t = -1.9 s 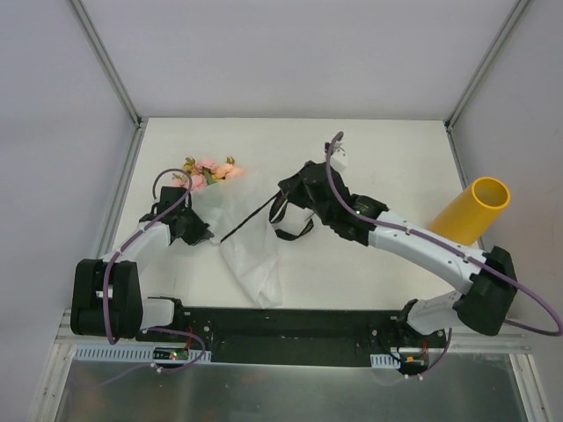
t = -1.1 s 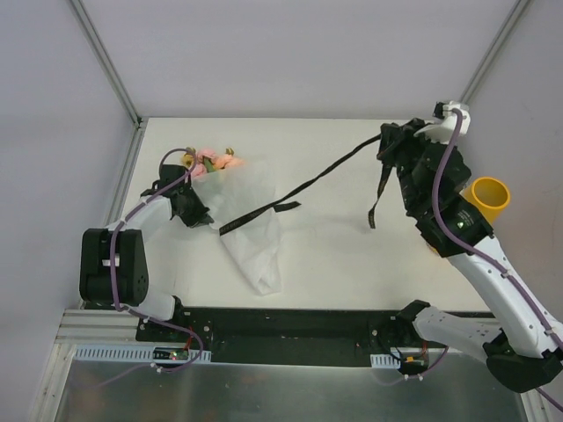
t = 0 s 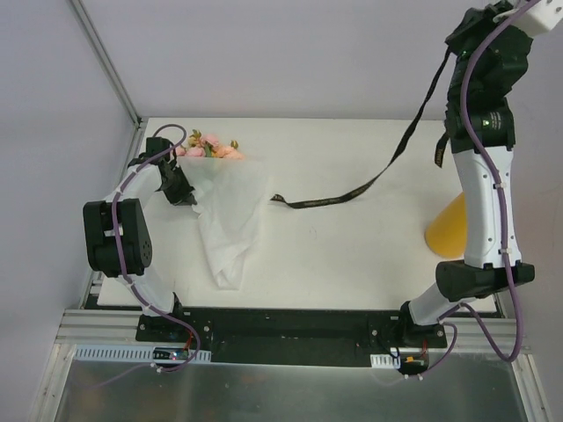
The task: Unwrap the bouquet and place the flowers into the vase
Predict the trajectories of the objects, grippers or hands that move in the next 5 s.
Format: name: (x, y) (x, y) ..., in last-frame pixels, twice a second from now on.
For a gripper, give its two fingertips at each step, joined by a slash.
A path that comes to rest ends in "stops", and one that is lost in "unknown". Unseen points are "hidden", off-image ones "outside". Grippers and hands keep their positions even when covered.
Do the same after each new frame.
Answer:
black ribbon with gold lettering: (396, 149) (363, 183) (354, 194) (352, 195) (347, 183) (333, 139) stops
white wrapping paper: (228, 213) (230, 212) (228, 212) (228, 212) (228, 212) (228, 212) (228, 212) (227, 215) (225, 220) (223, 227) (223, 230)
robot's left gripper: (194, 202)/(195, 202) (195, 202)/(201, 198) (192, 201)/(203, 194) (195, 211)/(206, 205) (195, 209)/(208, 203) (192, 217)/(208, 211) (188, 208)/(210, 202) (177, 206)/(201, 200) (155, 190)/(181, 181) (163, 203)/(189, 195) (173, 215)/(199, 207)
robot's right gripper: (474, 11)/(474, 11) (366, 118)/(366, 118) (359, 171)/(362, 173) (352, 193)/(360, 204) (347, 180)/(352, 188) (332, 133)/(339, 146) (306, 135)/(317, 147) (260, 182)/(267, 188) (210, 217)/(223, 219) (209, 218)/(224, 216) (210, 227)/(222, 225)

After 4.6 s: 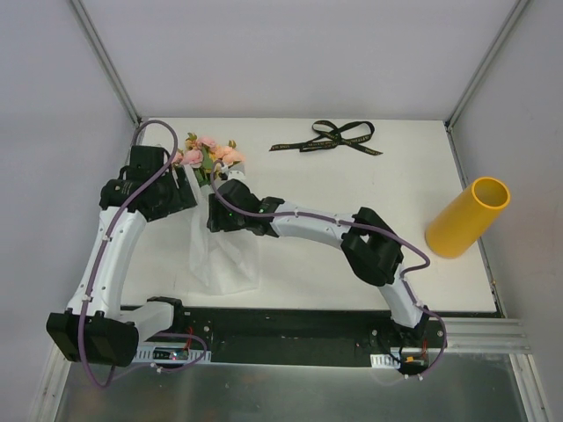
white wrapping paper: (223, 230) (223, 230) (223, 229) (220, 229) (215, 231) (209, 232) (209, 230) (212, 224) (216, 220) stops
pink rose stem with two blooms and a bud: (208, 172) (208, 172) (208, 172) (208, 172) (207, 171) (206, 171) (204, 169) (200, 166) stops
peach rose stem: (232, 179) (232, 179) (232, 179) (233, 179) (235, 178) (236, 177) (234, 175) (230, 171) (227, 168) stops
yellow flower stem: (214, 178) (214, 178) (214, 178) (214, 177) (215, 175) (215, 174) (213, 171) (209, 167) (206, 164) stops
pale pink flower stem: (197, 184) (197, 184) (197, 184) (197, 183) (196, 183) (196, 182) (194, 180) (191, 176) stops
robot's left gripper: (166, 212)/(193, 204) (174, 212)/(201, 203) (179, 209)/(205, 200) (188, 193)/(212, 184) (180, 210)/(182, 209) (156, 228)/(157, 227) (135, 237)/(136, 236) (122, 253)/(138, 238) (114, 217)/(132, 195) (167, 226)/(184, 206) (195, 237)/(207, 219)
robot's right gripper: (209, 224)/(225, 222) (212, 226)/(221, 224) (211, 226)/(220, 224) (209, 224)/(216, 223) (212, 227)/(220, 226) (240, 220)/(240, 220) (270, 193)/(270, 193) (280, 189)/(283, 190) (284, 176)/(293, 179) (264, 177)/(273, 179) (247, 184)/(255, 185)

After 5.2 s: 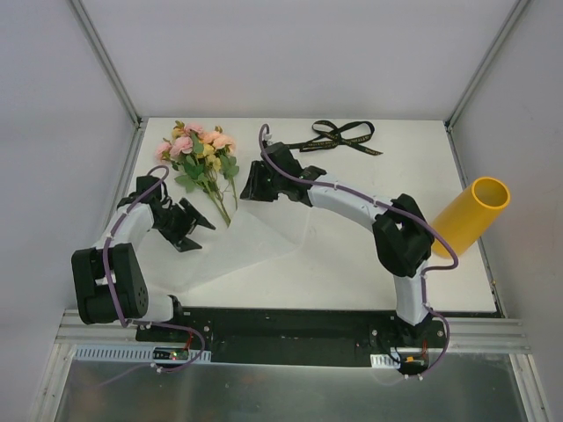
robot's left gripper: (201, 244)/(213, 226) (193, 241)/(208, 223) (186, 241)/(203, 225) (171, 235)/(197, 216) (161, 237)/(188, 218) (159, 237)/(186, 218) (160, 238)/(186, 218) (160, 237)/(186, 218) (159, 237)/(185, 218) (159, 237)/(185, 218) (179, 210)/(198, 191)
robot's right gripper: (242, 197)/(248, 198) (258, 260)/(263, 259) (278, 262)/(282, 262) (264, 227)/(270, 226) (226, 197)/(232, 197) (218, 202)/(225, 202) (217, 205)/(224, 205) (211, 204)/(218, 203) (215, 206)/(220, 205) (217, 205)/(217, 205) (211, 187)/(211, 187)

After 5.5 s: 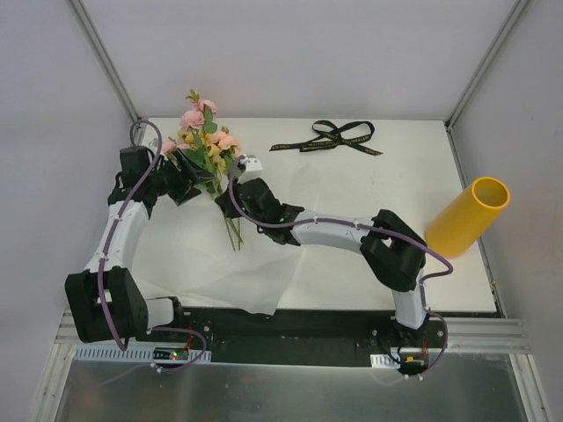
pink rose stem with two blooms and a bud: (207, 148) (226, 160) (248, 174) (258, 180) (286, 171) (391, 110) (477, 52) (522, 52) (534, 83) (527, 119) (523, 148)
robot's left gripper: (201, 189)/(213, 174) (223, 189)/(224, 187) (250, 214)/(251, 214) (255, 224)/(256, 225) (245, 224)/(261, 233) (226, 220)/(249, 229) (222, 219)/(246, 228) (220, 218)/(245, 227) (210, 215)/(238, 221) stops
robot's right gripper: (218, 199)/(218, 199) (216, 216)/(225, 214) (250, 202)/(263, 202) (248, 184)/(263, 186) (267, 186)/(267, 186) (382, 122)/(382, 122) (473, 70)/(473, 70) (538, 58)/(538, 58) (523, 103)/(523, 103) (514, 138)/(527, 144) (486, 156)/(503, 168)

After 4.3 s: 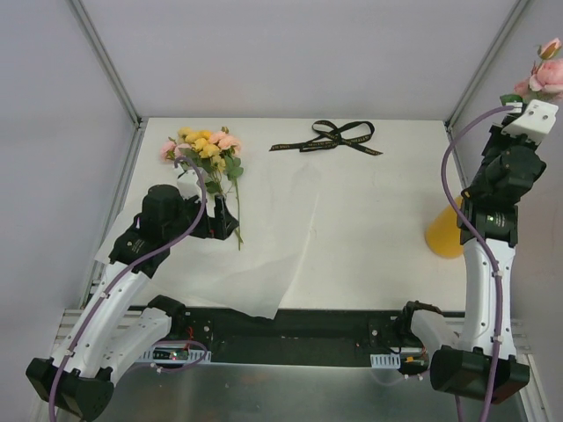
pink rose stem with two blooms and a bud: (530, 105) (525, 134) (521, 162) stops
peach rose stem: (231, 168) (231, 168) (231, 168) (231, 168) (231, 168) (231, 168) (231, 168) (234, 168) (248, 166) (260, 167) (268, 171)
robot's left gripper: (209, 216)/(238, 222) (207, 216)/(236, 221) (204, 220)/(233, 222) (210, 222)/(233, 220) (223, 215)/(239, 212) (234, 202)/(244, 200) (235, 202)/(243, 201) (238, 200)/(240, 200) (245, 180)/(247, 180) (256, 212)/(257, 212) (255, 225)/(256, 225)
robot's right gripper: (518, 124)/(523, 126) (505, 150)/(524, 162) (459, 160)/(473, 171) (419, 176)/(429, 182) (402, 180)/(412, 184) (397, 184)/(406, 188) (398, 186)/(408, 190) (397, 184)/(406, 188) (352, 190)/(362, 196) (281, 195)/(294, 202) (254, 195)/(258, 197)

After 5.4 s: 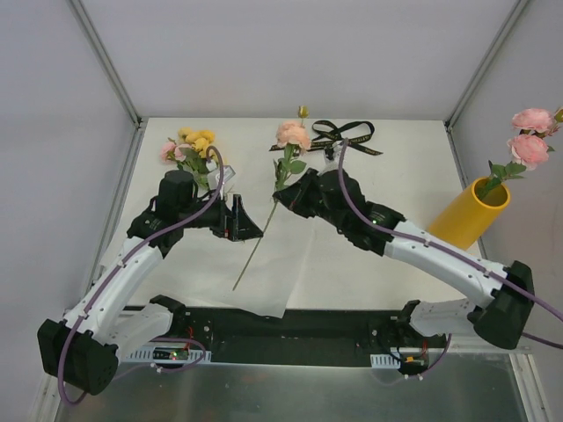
peach rose stem: (283, 171) (330, 147) (398, 113) (499, 73) (539, 54) (539, 78) (525, 115) (486, 158) (480, 165) stops
robot's left gripper: (247, 226)/(263, 232) (235, 221)/(255, 231) (231, 221)/(253, 230) (230, 221)/(252, 230) (224, 223)/(248, 231) (223, 223)/(247, 230) (223, 223)/(248, 230) (221, 224)/(247, 228) (205, 217)/(235, 215) (191, 212)/(212, 204) (206, 197)/(216, 192)
robot's right gripper: (277, 195)/(277, 195) (319, 175)/(319, 175) (387, 159)/(387, 159) (490, 114)/(490, 114) (531, 91)/(531, 91) (530, 116)/(530, 116) (503, 153)/(503, 153) (486, 176)/(506, 186) (473, 175)/(490, 184) (406, 200)/(412, 204) (397, 209)/(403, 212)

